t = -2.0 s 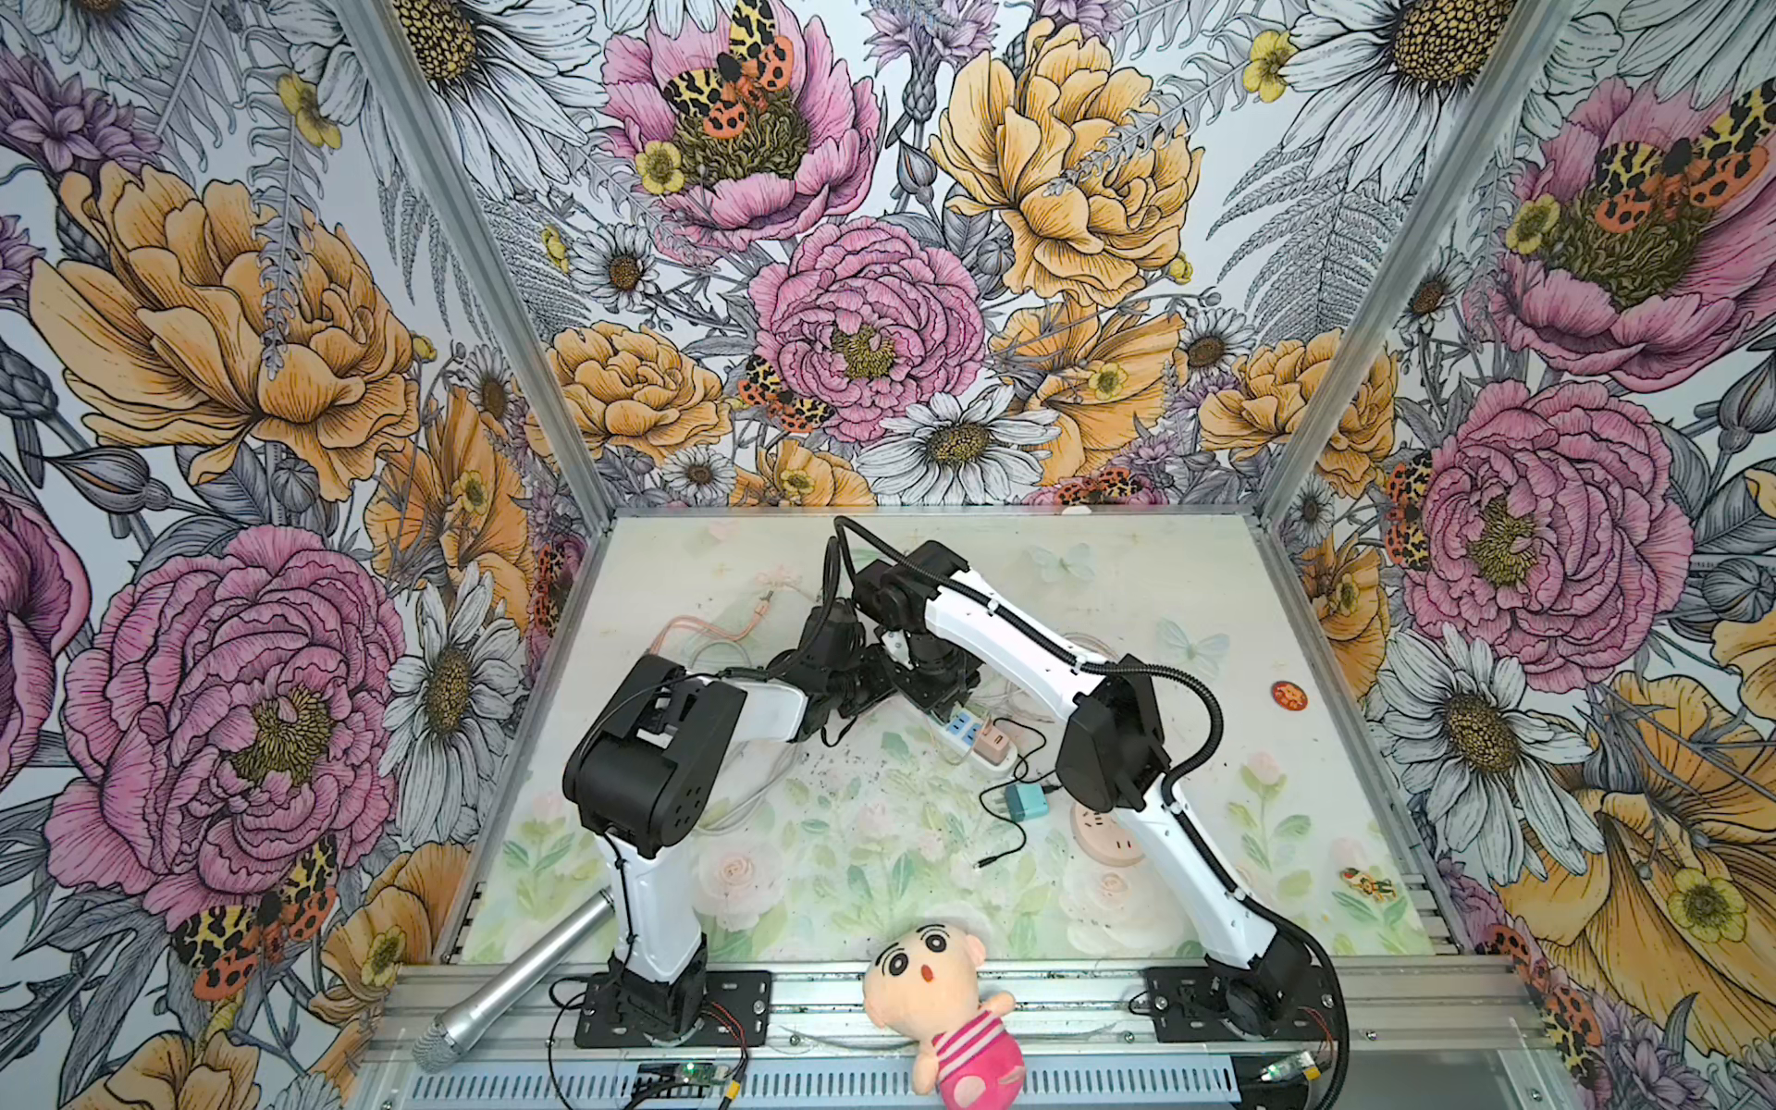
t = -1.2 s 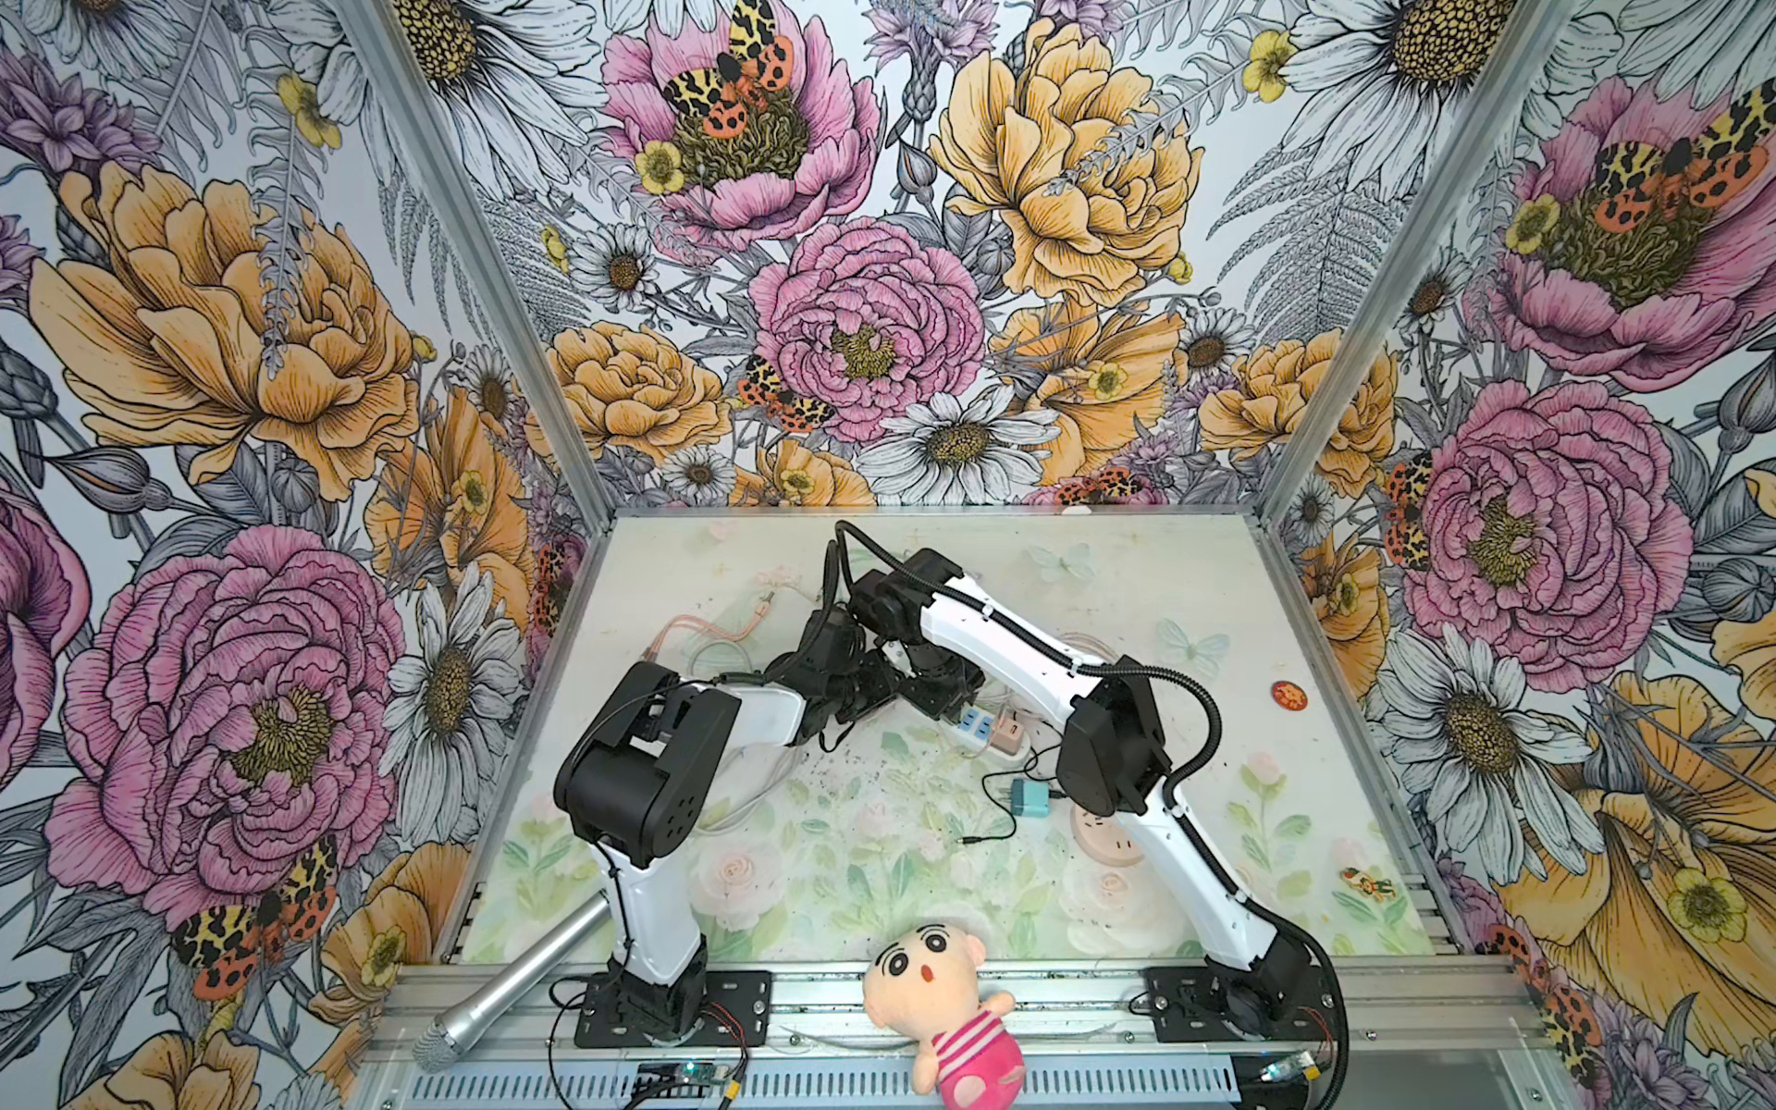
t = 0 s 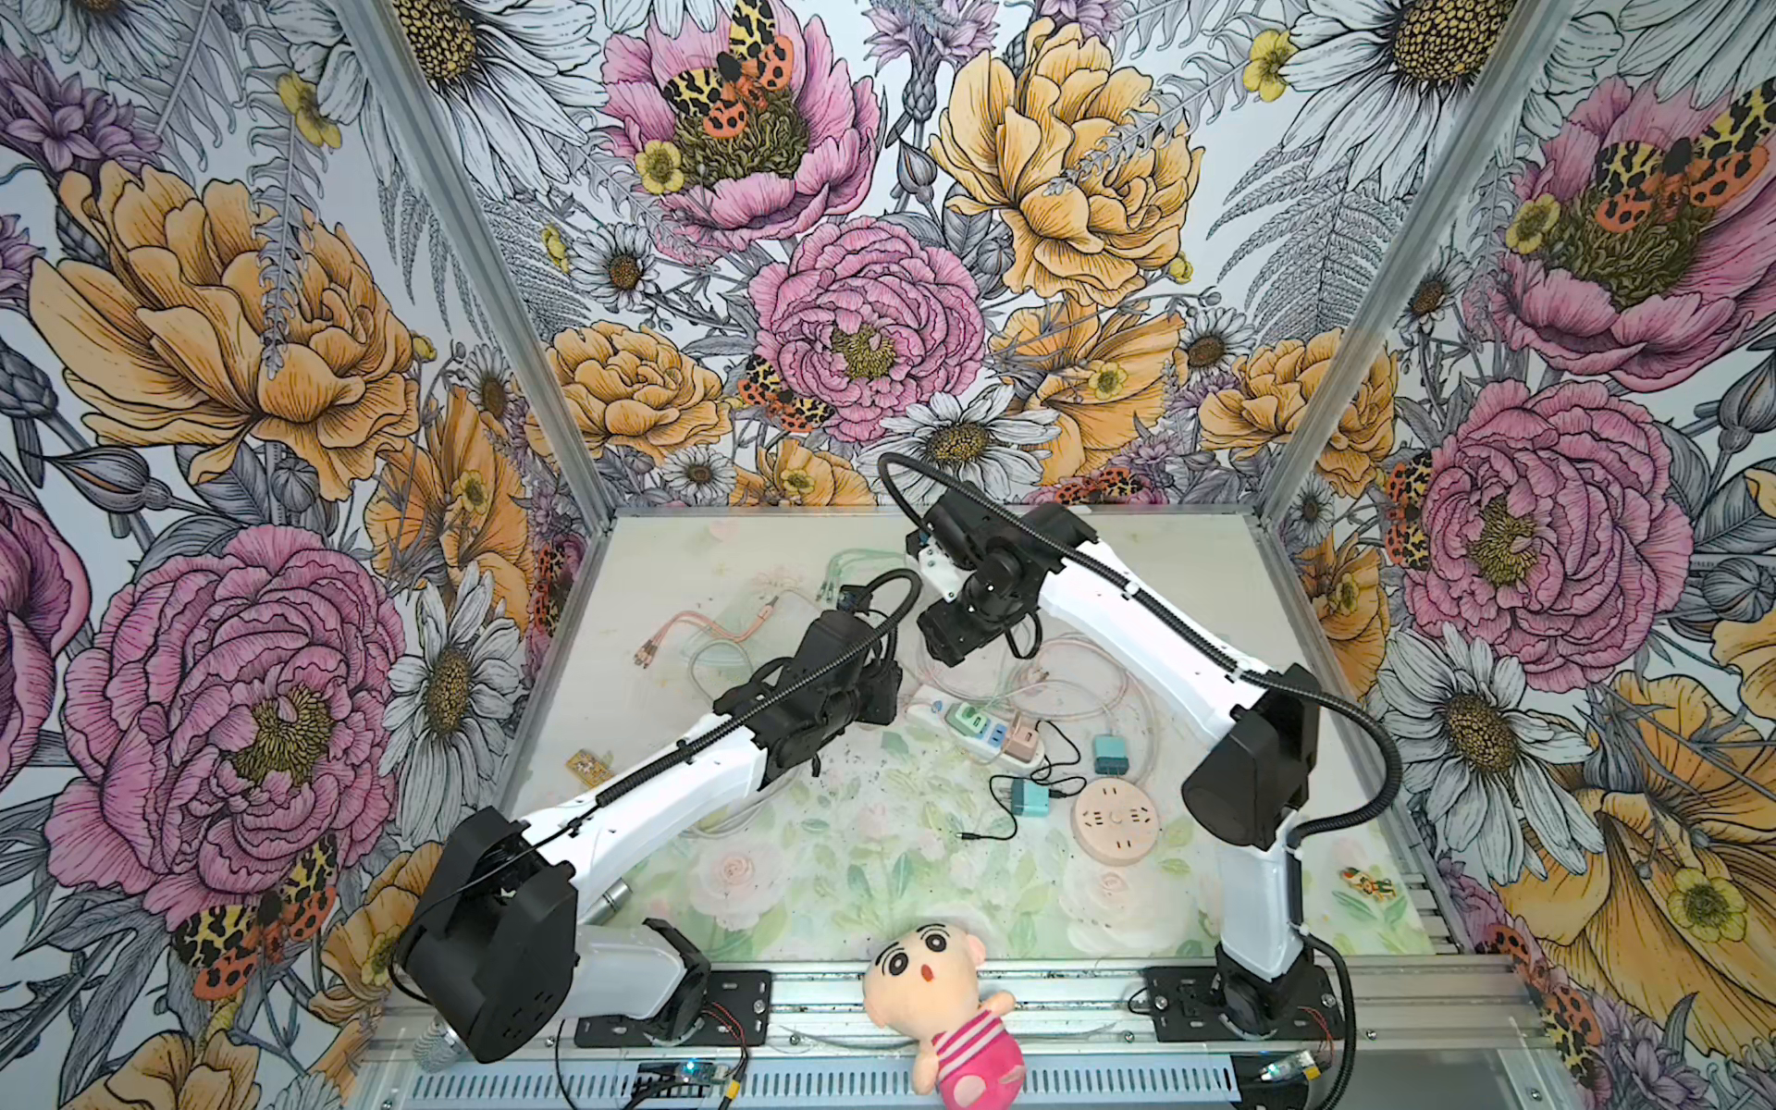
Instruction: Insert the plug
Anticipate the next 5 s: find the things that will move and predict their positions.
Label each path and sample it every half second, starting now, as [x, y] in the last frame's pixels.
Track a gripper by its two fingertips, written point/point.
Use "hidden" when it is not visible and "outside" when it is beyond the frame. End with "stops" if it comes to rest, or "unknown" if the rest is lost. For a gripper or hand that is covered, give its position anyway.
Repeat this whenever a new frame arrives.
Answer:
left gripper: [888, 721]/[902, 699] [957, 753]/[973, 727] [981, 758]/[995, 730] [995, 760]/[1009, 733] [991, 751]/[1005, 724] [977, 753]/[991, 721] [970, 758]/[983, 725] [975, 767]/[989, 735] [963, 773]/[977, 743] [935, 776]/[949, 746] [909, 778]/[922, 750]
right gripper: [927, 647]/[946, 663] [1028, 622]/[1039, 649] [1061, 630]/[1069, 658] [1054, 631]/[1064, 659] [1052, 635]/[1063, 663] [1052, 637]/[1063, 665] [1050, 638]/[1061, 666] [1049, 637]/[1060, 664] [1047, 640]/[1059, 666] [1044, 648]/[1058, 671] [1041, 670]/[1054, 690]

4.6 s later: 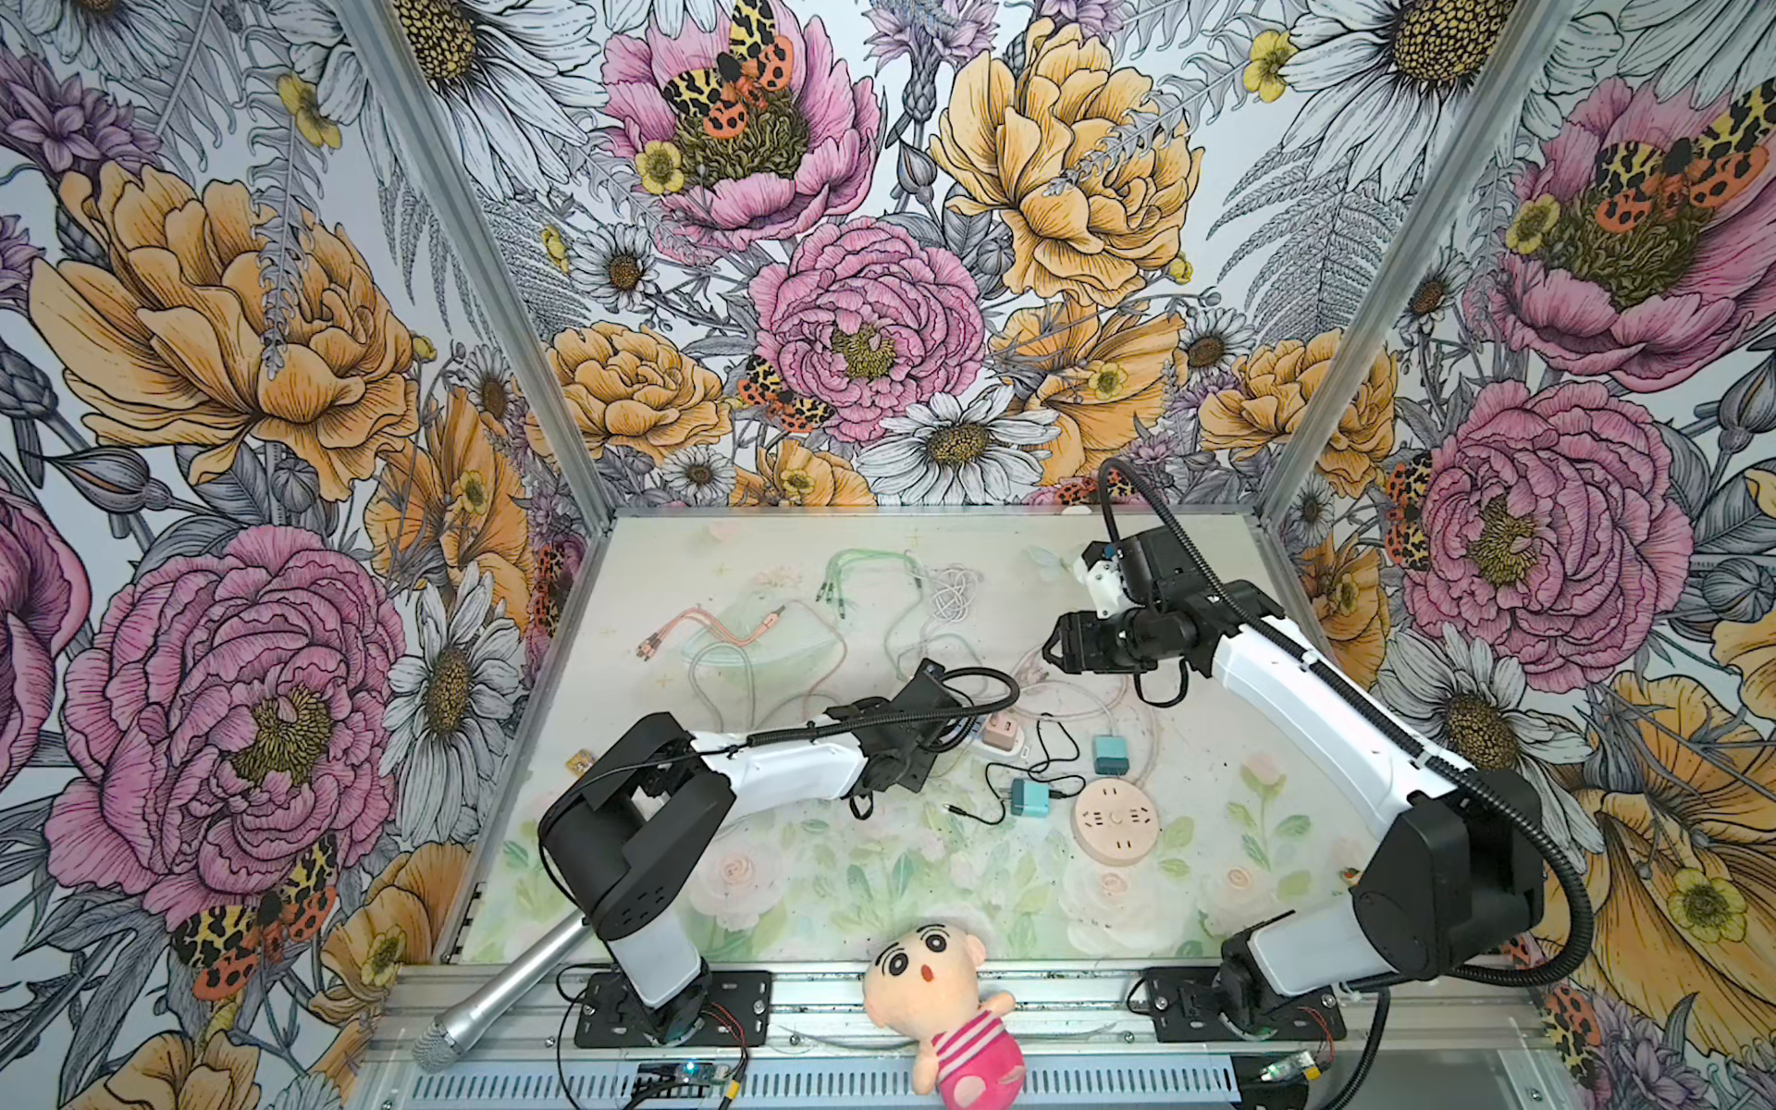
white power strip: [966, 724] [963, 724] [963, 724] [959, 726] [938, 727] [898, 739] [874, 744] [857, 742] [844, 739] stops
left gripper: [930, 777]/[943, 746] [911, 782]/[923, 753] [920, 800]/[926, 768] [924, 776]/[925, 745] [902, 738]/[899, 710] [874, 732]/[871, 702] [855, 731]/[852, 701] [834, 734]/[831, 702] [827, 727]/[825, 696] [857, 703]/[858, 678] [963, 635]/[988, 630]
right gripper: [1043, 649]/[1057, 672] [1038, 675]/[1050, 695] [1024, 696]/[1033, 718] [1004, 713]/[1014, 735] [960, 716]/[971, 738] [921, 724]/[930, 746] [898, 724]/[906, 746] [882, 717]/[891, 738] [888, 704]/[898, 723] [933, 685]/[945, 705] [1063, 655]/[1077, 677]

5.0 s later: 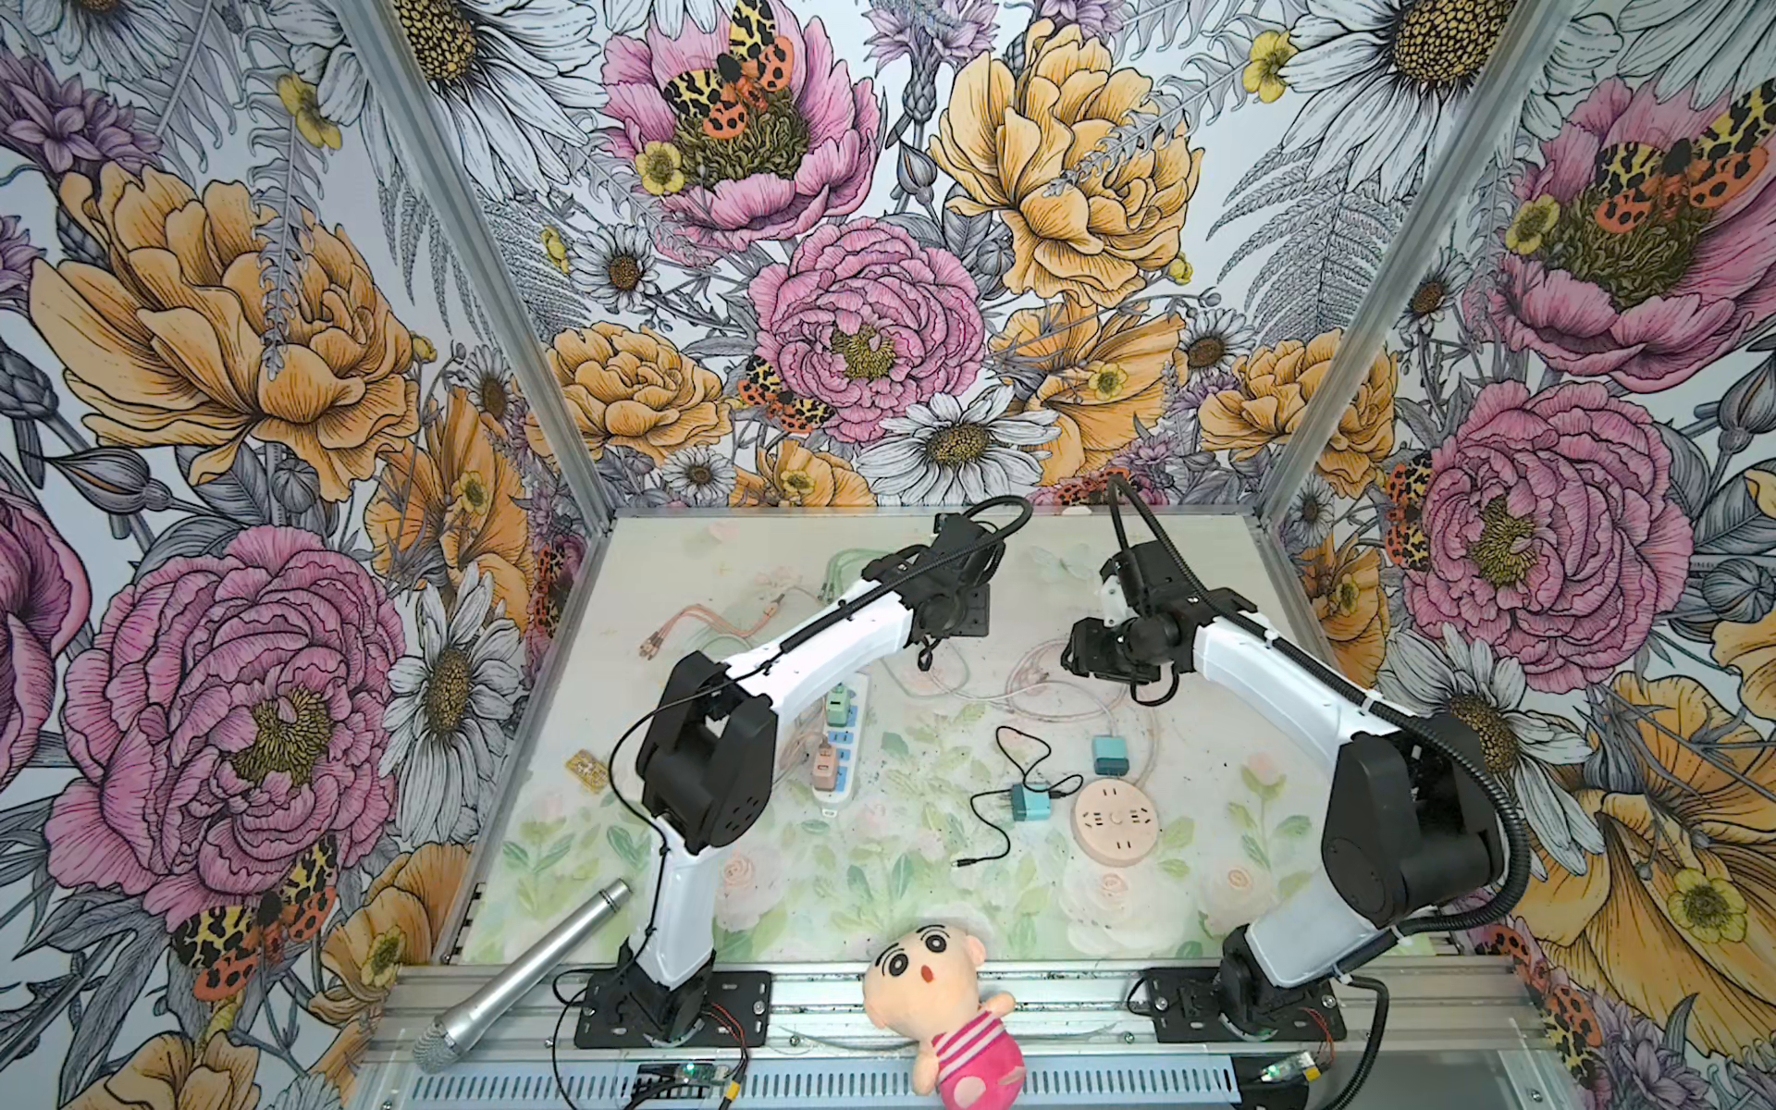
left gripper: [963, 635]/[988, 630] [976, 624]/[1001, 619] [989, 613]/[1014, 608] [1002, 602]/[1027, 597] [1009, 624]/[1033, 610] [1016, 646]/[1039, 624] [1011, 684]/[1033, 655] [973, 777]/[996, 748] [996, 824]/[1021, 798] [1008, 829]/[1035, 804] [1021, 834]/[1051, 811]
right gripper: [1063, 655]/[1077, 677] [1075, 652]/[1090, 674] [1087, 649]/[1103, 672] [1099, 647]/[1116, 669] [1105, 650]/[1121, 672] [1111, 653]/[1127, 675] [1112, 659]/[1129, 680] [1096, 679]/[1114, 699] [1085, 698]/[1099, 723] stops

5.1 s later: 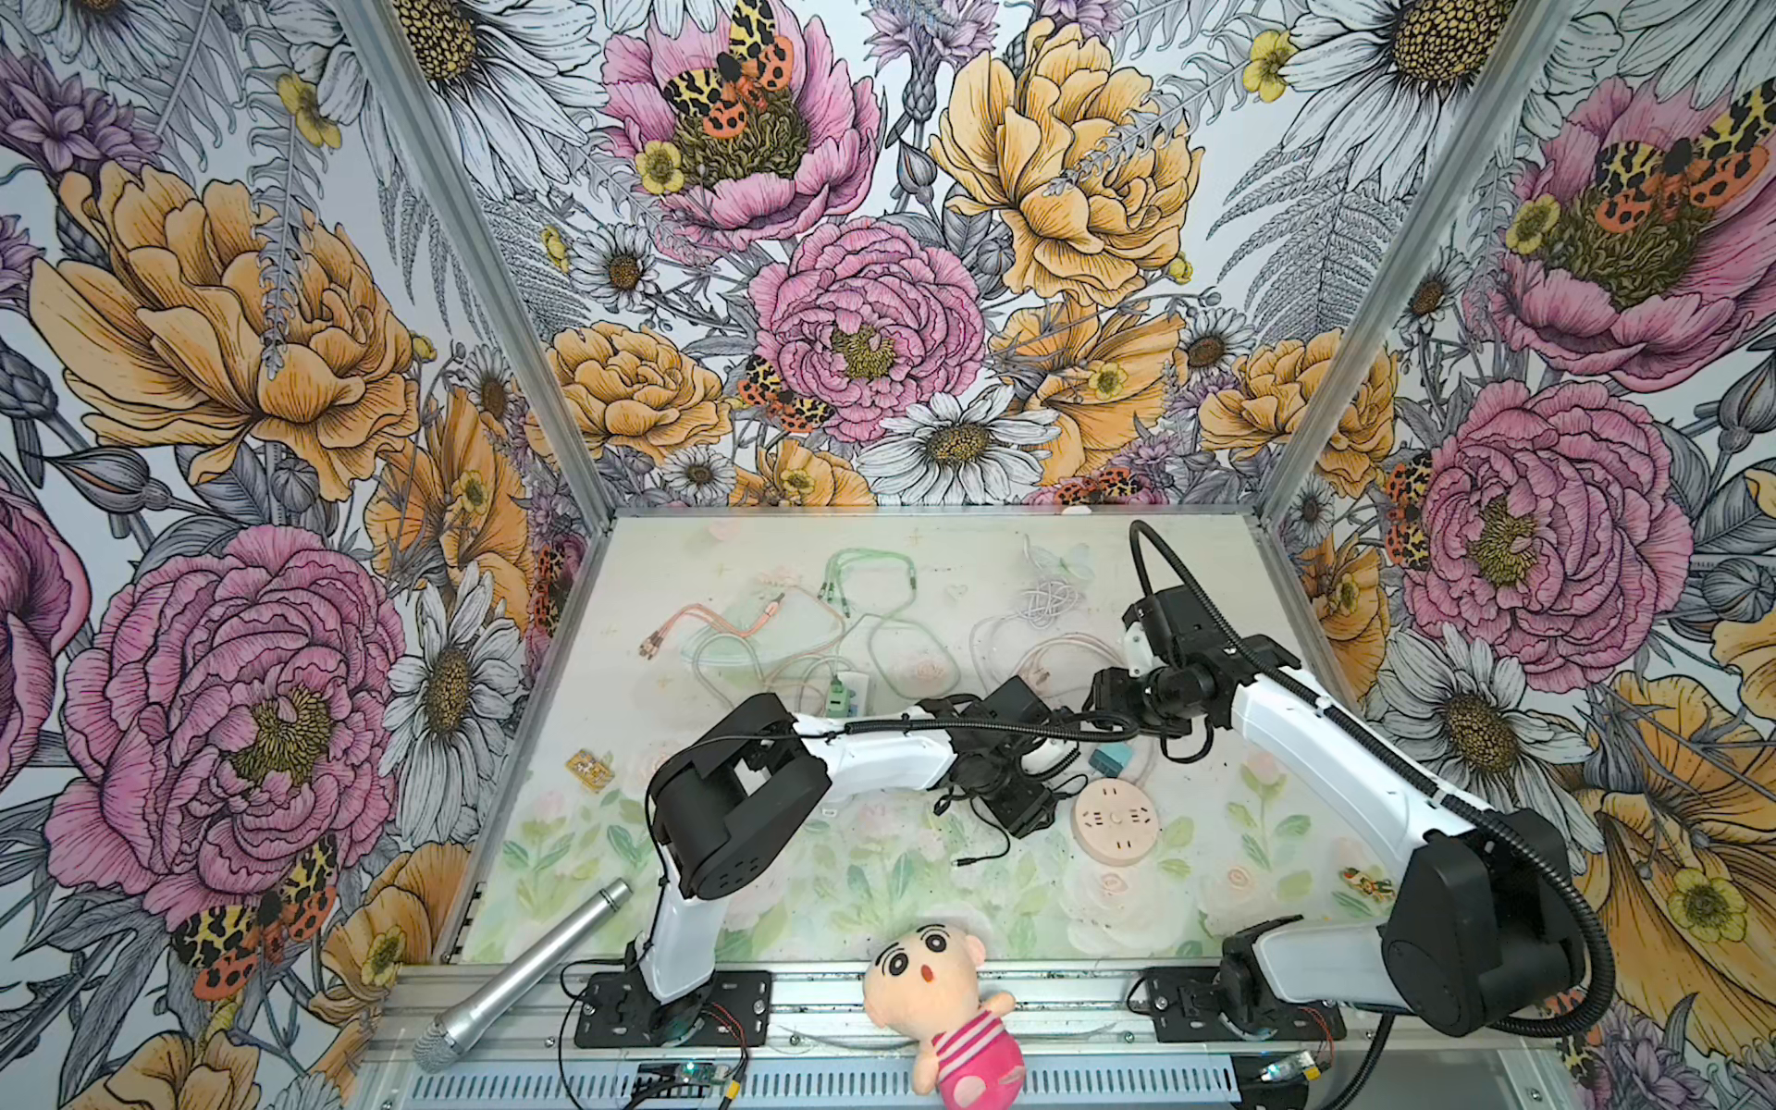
teal plug with black cable: hidden hidden hidden [1035, 699] [1037, 659] [1038, 647] [1033, 640] [1015, 659] [1015, 689] [1034, 721] [1038, 744]
left gripper: [1024, 835]/[1055, 813] [1029, 847]/[1059, 822] [1018, 834]/[1049, 809] [1025, 745]/[1042, 725] [1033, 684]/[1045, 667] [1031, 671]/[1042, 652] [1023, 664]/[1034, 644] [1005, 684]/[1015, 664] [1006, 713]/[1016, 695] [1025, 743]/[1037, 727] [1032, 769]/[1043, 752]
right gripper: [1085, 697]/[1099, 721] [1085, 699]/[1099, 724] [1083, 697]/[1097, 722] [1082, 694]/[1096, 719] [1067, 698]/[1085, 721] [1037, 685]/[1054, 709] [1027, 662]/[1041, 685] [1035, 602]/[1041, 623] [1046, 547]/[1049, 568] [1047, 572]/[1053, 591] [1035, 608]/[1043, 627]

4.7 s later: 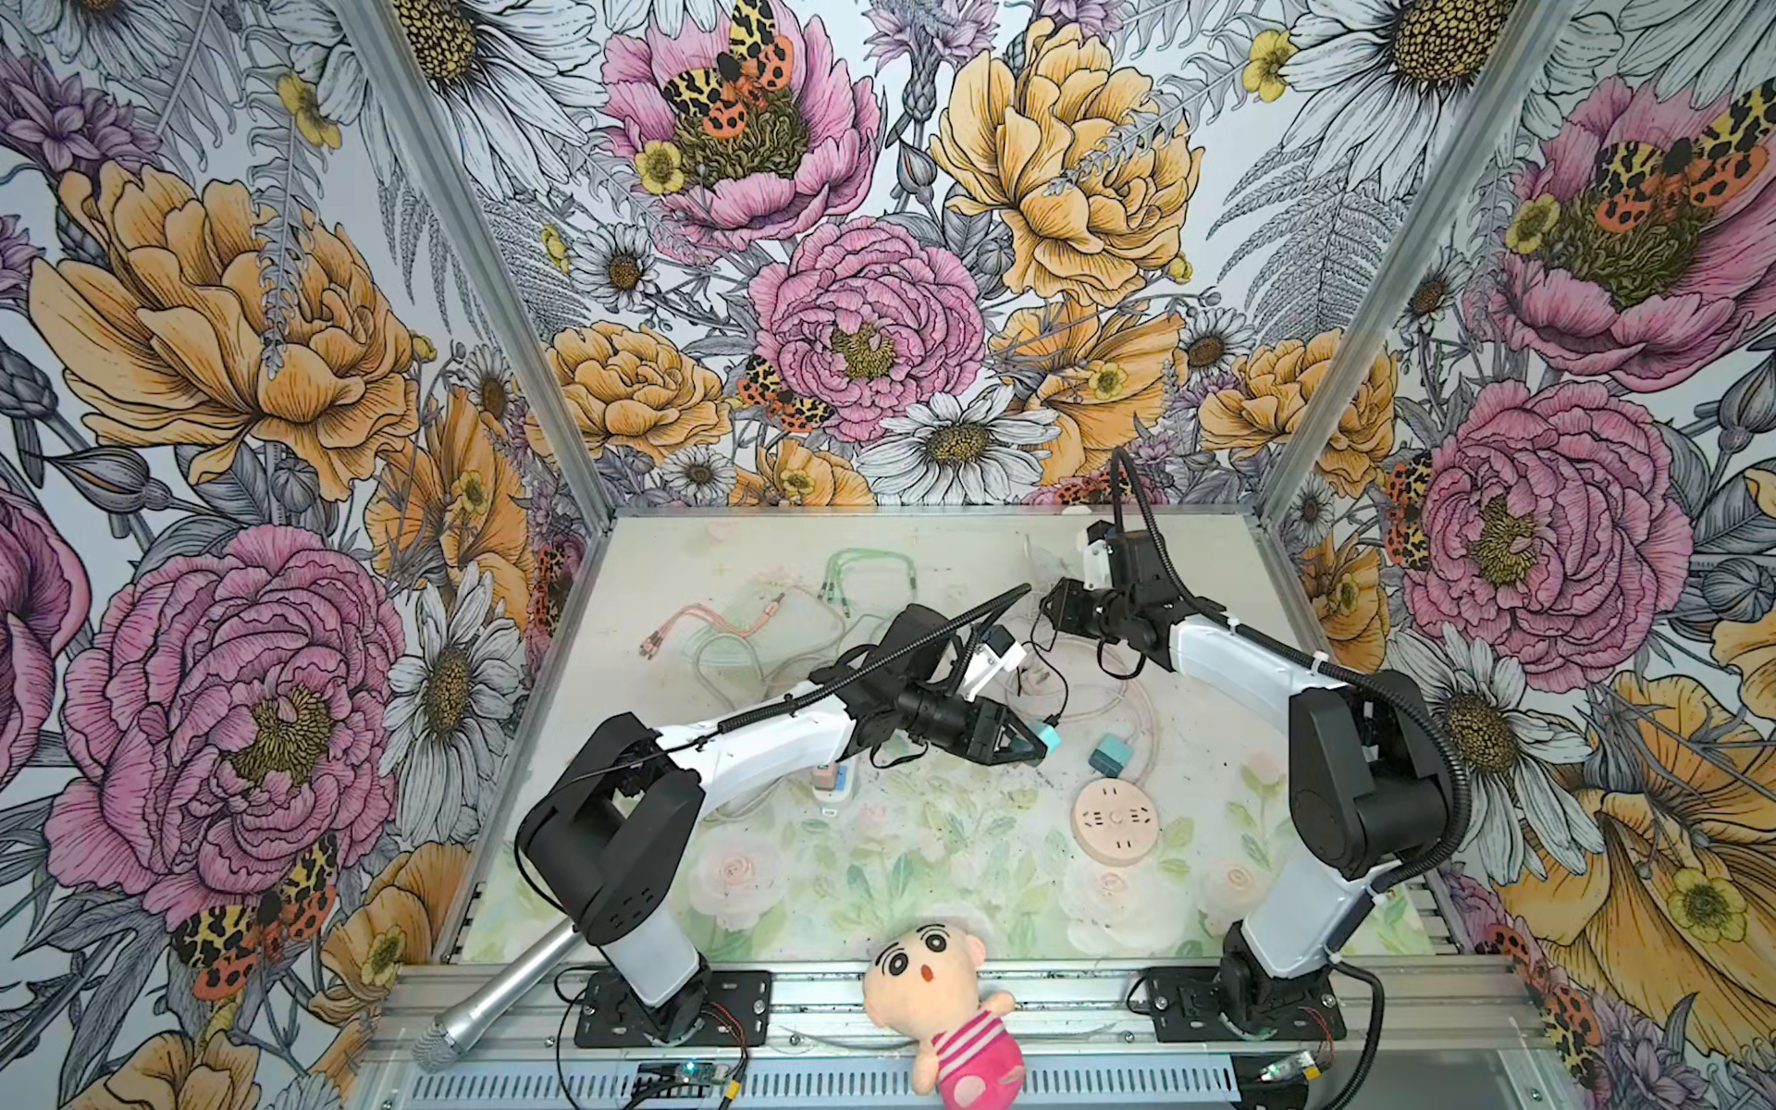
teal plug with black cable: [1043, 738] [1030, 737] [1024, 729] [1027, 727] hidden hidden hidden [1099, 658] [1162, 642] [1188, 649] [1192, 654]
left gripper: [1035, 760]/[1046, 744] [1023, 761]/[1034, 744] [1017, 753]/[1029, 735] [1021, 756]/[1035, 736] [1020, 758]/[1033, 737] [1018, 760]/[1032, 738] [1015, 769]/[1033, 743] [1011, 786]/[1035, 753] [1098, 826]/[1125, 795] [1154, 844]/[1184, 816] [1144, 857]/[1174, 829]
right gripper: [1043, 602]/[1052, 619] [1040, 623]/[1055, 644] [1036, 662]/[1061, 681] [1022, 691]/[1049, 708] [1019, 702]/[1044, 722] [1016, 713]/[1038, 735] [1042, 686]/[1064, 708] [1082, 649]/[1102, 671] [1153, 628]/[1170, 652] [1179, 635]/[1196, 660] [1184, 640]/[1200, 665]

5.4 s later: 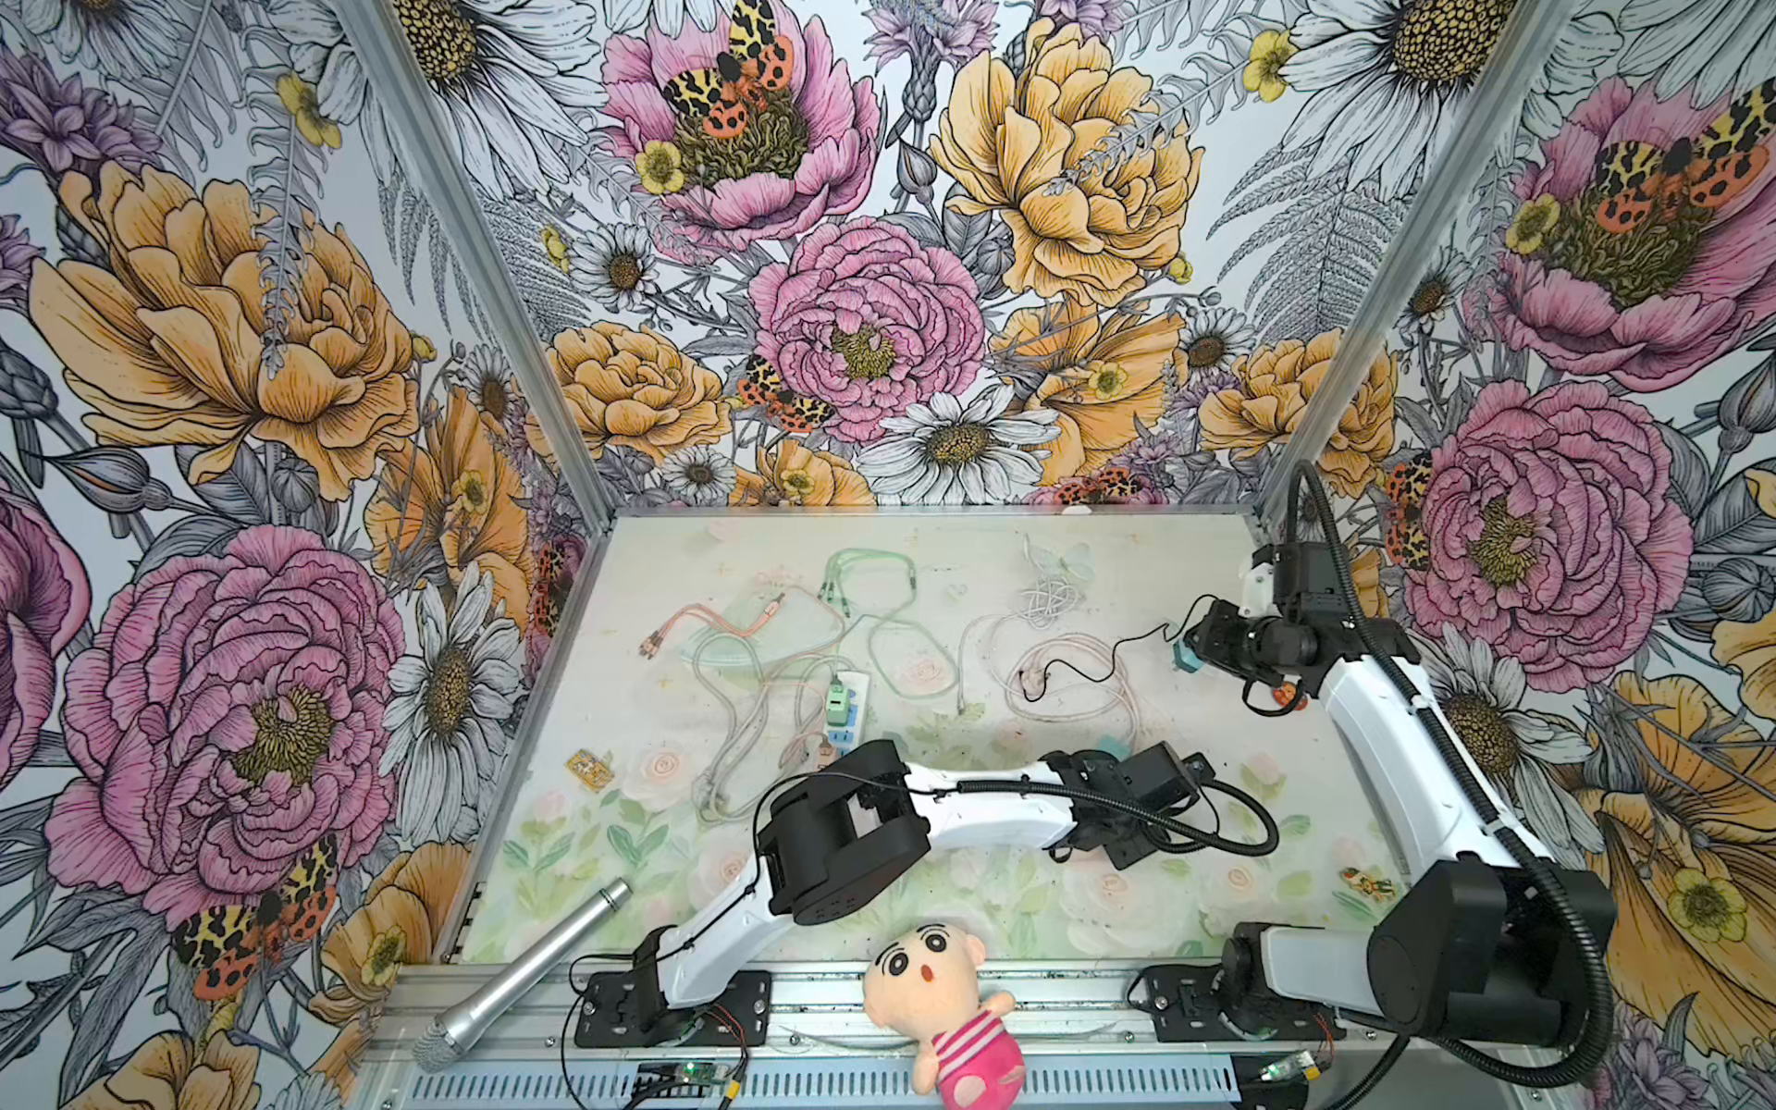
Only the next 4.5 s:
teal plug with black cable: [1190, 652] [1171, 654] [1113, 658] [1056, 683] [1017, 721] [993, 743] stops
round pink socket: [1107, 816] hidden [980, 780] stops
teal cube adapter: [1110, 755] hidden [1055, 752] [1053, 754] [1050, 756] [1049, 758] hidden hidden hidden hidden
left gripper: [1121, 866]/[1149, 838] [1066, 850]/[1095, 822] [1002, 794]/[1029, 764] [955, 751]/[978, 721] [924, 734]/[943, 708] [905, 724]/[921, 699] stops
right gripper: [1182, 638]/[1199, 663] [1162, 640]/[1179, 665] [1103, 644]/[1121, 669] [1045, 671]/[1065, 696] [1006, 711]/[1027, 736] [982, 735]/[1005, 760] stops

